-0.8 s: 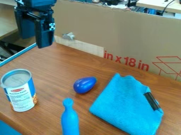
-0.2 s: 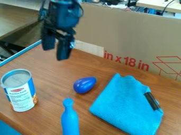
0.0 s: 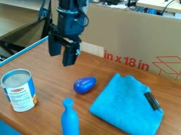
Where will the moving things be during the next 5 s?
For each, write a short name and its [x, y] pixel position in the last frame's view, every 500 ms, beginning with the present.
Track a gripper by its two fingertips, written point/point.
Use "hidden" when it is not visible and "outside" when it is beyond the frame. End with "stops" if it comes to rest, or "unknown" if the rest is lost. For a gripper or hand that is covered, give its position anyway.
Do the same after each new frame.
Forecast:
blue toy eggplant: [85, 85] [85, 85] [84, 85] [83, 84] [61, 70] [35, 52] [13, 50] [1, 68] [1, 72] hidden hidden
black robot gripper: [55, 55]/[69, 65] [65, 67]/[78, 77] [71, 77]/[84, 87] [71, 85]/[82, 93] [49, 73]/[61, 80] [23, 57]/[37, 63] [5, 56]/[15, 61] [0, 73]/[0, 80] [0, 77]/[0, 84] [0, 78]/[1, 85] [0, 59]/[1, 68]

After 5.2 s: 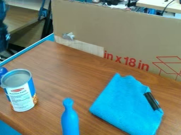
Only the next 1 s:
black robot gripper: [0, 42]/[1, 51] [7, 45]/[18, 54] [13, 52]/[30, 61]

